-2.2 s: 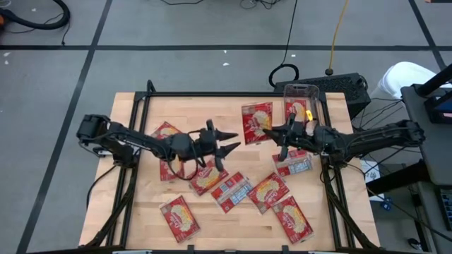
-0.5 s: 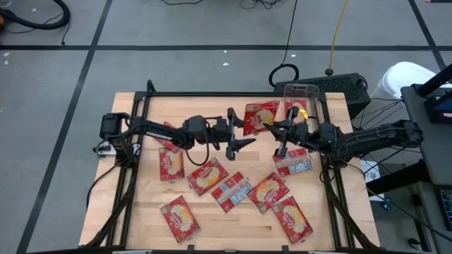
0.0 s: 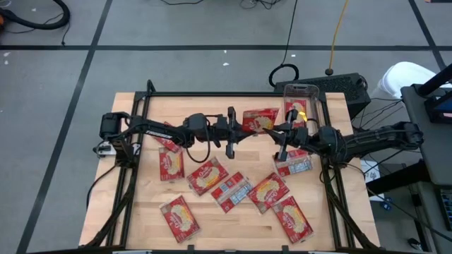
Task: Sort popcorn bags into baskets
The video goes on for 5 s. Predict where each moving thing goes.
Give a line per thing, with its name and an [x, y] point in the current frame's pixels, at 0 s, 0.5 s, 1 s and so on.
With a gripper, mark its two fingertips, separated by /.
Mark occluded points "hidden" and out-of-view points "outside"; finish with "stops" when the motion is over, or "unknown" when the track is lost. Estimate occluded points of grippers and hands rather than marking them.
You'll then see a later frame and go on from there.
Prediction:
red popcorn bag: [260, 121] [261, 120] [260, 122] [262, 126] [268, 117] [279, 106] [291, 98] [293, 93] [294, 99] [295, 103] [296, 106]
robot's left gripper: [256, 133]/[256, 134] [255, 128]/[255, 129] [256, 135]/[256, 136] [256, 136]/[256, 137] [257, 132]/[256, 143] [255, 143]/[255, 152] [255, 166]/[254, 173] [253, 179]/[252, 186] [253, 179]/[252, 186] [254, 173]/[253, 180] [255, 166]/[254, 173]
robot's right gripper: [264, 124]/[265, 123] [269, 126]/[271, 119] [270, 128]/[271, 117] [269, 128]/[269, 126] [276, 120]/[276, 119] [286, 106]/[286, 106] [300, 99]/[300, 98] [300, 93]/[300, 93] [298, 102]/[299, 102] stops

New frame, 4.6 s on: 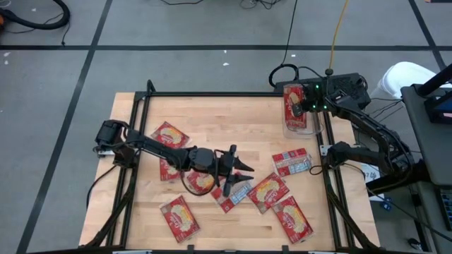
red popcorn bag: [208, 176] [208, 176] [208, 176] [208, 176] [208, 176] [208, 176] [208, 176] [208, 176] [210, 176] [217, 170] [227, 151]
robot's left gripper: [254, 171]/[254, 178] [255, 165]/[255, 172] [255, 165]/[254, 171] [253, 165]/[253, 172] [234, 166]/[236, 172] [224, 166]/[227, 172] [201, 167]/[205, 173] [198, 163]/[204, 173] [206, 164]/[210, 171] [216, 165]/[217, 165] [221, 140]/[221, 140]
robot's right gripper: [297, 103]/[298, 103] [297, 103]/[299, 102] [298, 101]/[303, 98] [285, 117]/[288, 112] [270, 147]/[271, 141] [260, 167]/[260, 160] [252, 177]/[252, 170] [253, 182]/[253, 175] [254, 185]/[253, 179] [253, 185]/[253, 178] [251, 170]/[252, 164]

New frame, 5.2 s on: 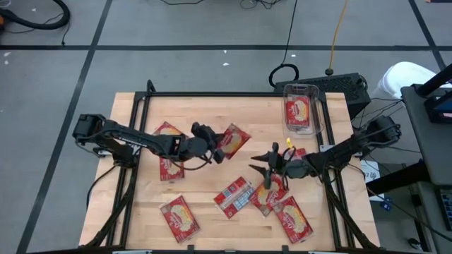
red popcorn bag: [232, 141] [238, 141] [240, 142] [242, 141] [244, 140] [254, 129] [264, 119] [278, 110] [294, 101] stops
robot's left gripper: [224, 134]/[224, 134] [228, 134]/[228, 134] [230, 135]/[230, 135] [232, 134]/[232, 134] [232, 139]/[234, 142] [225, 136]/[231, 145] [225, 142]/[229, 149] [227, 146]/[230, 152] [229, 145]/[232, 152] [230, 149]/[233, 157] [231, 150]/[233, 157]
robot's right gripper: [249, 164]/[251, 157] [246, 152]/[247, 146] [246, 148]/[247, 142] [246, 144]/[246, 142] [246, 142]/[246, 142] [256, 130]/[256, 130] [270, 119]/[270, 118] [284, 109]/[284, 109] [301, 100]/[301, 100] stops

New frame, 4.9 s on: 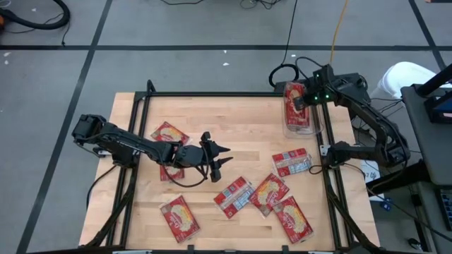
red popcorn bag: [295, 102] [296, 107] [297, 112] [297, 116] [297, 116] [297, 116] [297, 113] stops
robot's left gripper: [231, 150]/[233, 157] [231, 148]/[233, 156] [231, 148]/[233, 156] [231, 148]/[233, 155] [230, 146]/[233, 153] [230, 146]/[233, 153] [230, 147]/[232, 155] [228, 153]/[230, 161] [219, 160]/[222, 166] [202, 160]/[206, 166] [184, 142]/[191, 148]
robot's right gripper: [299, 100]/[299, 100] [298, 103]/[299, 103] [298, 103]/[300, 102] [296, 103]/[299, 101] [295, 112]/[295, 112] [298, 110]/[298, 110] [296, 102]/[297, 102] [276, 123]/[276, 123] [260, 145]/[260, 145] [255, 159]/[255, 159] [254, 161]/[254, 161]

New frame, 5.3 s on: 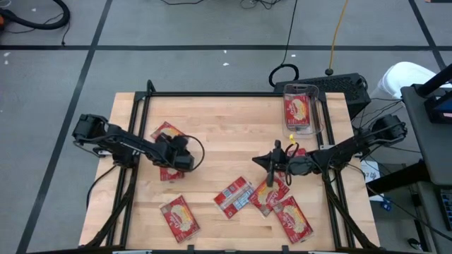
red popcorn bag: [170, 137] [169, 136] [185, 140] [208, 152] [213, 157] [219, 160] [221, 163] [221, 167] [220, 170] [223, 174] [227, 174]
robot's left gripper: [176, 139]/[185, 147] [178, 142]/[182, 146] [194, 148]/[194, 149] [211, 158]/[211, 158] [213, 161]/[213, 162] [214, 159]/[214, 159] [216, 170]/[216, 170] [221, 178]/[221, 178] [224, 185]/[224, 185] stops
robot's right gripper: [252, 159]/[252, 159] [252, 158]/[252, 158] [257, 145]/[257, 145] [247, 153]/[247, 153] [241, 169]/[242, 165] [235, 169]/[236, 169] [230, 161]/[231, 162] [230, 167]/[232, 167] [231, 169]/[234, 170] [232, 174]/[236, 174] [230, 168]/[233, 169]

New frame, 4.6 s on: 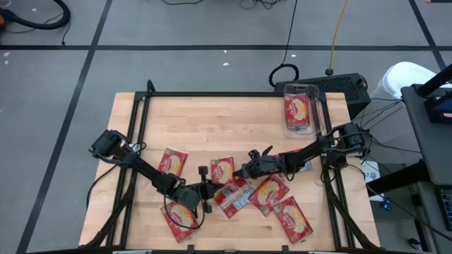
red popcorn bag: [224, 174] [228, 174] [229, 173] [226, 162] [239, 138] [263, 114] [281, 104] [288, 105] [295, 106] [296, 108] [297, 110]
robot's left gripper: [224, 185]/[224, 185] [227, 184]/[227, 184] [229, 186]/[229, 186] [224, 176]/[226, 184] [219, 163]/[222, 173] [222, 146]/[225, 152] [224, 137]/[227, 142] [224, 133]/[226, 138] stops
robot's right gripper: [232, 174]/[236, 174] [229, 169]/[232, 170] [229, 169]/[231, 169] [228, 161]/[228, 161] [243, 138]/[243, 137] [271, 108]/[271, 108] [290, 101]/[291, 100] [304, 97]/[304, 97] [298, 103]/[298, 103] [298, 103]/[300, 103] [299, 98]/[303, 97]

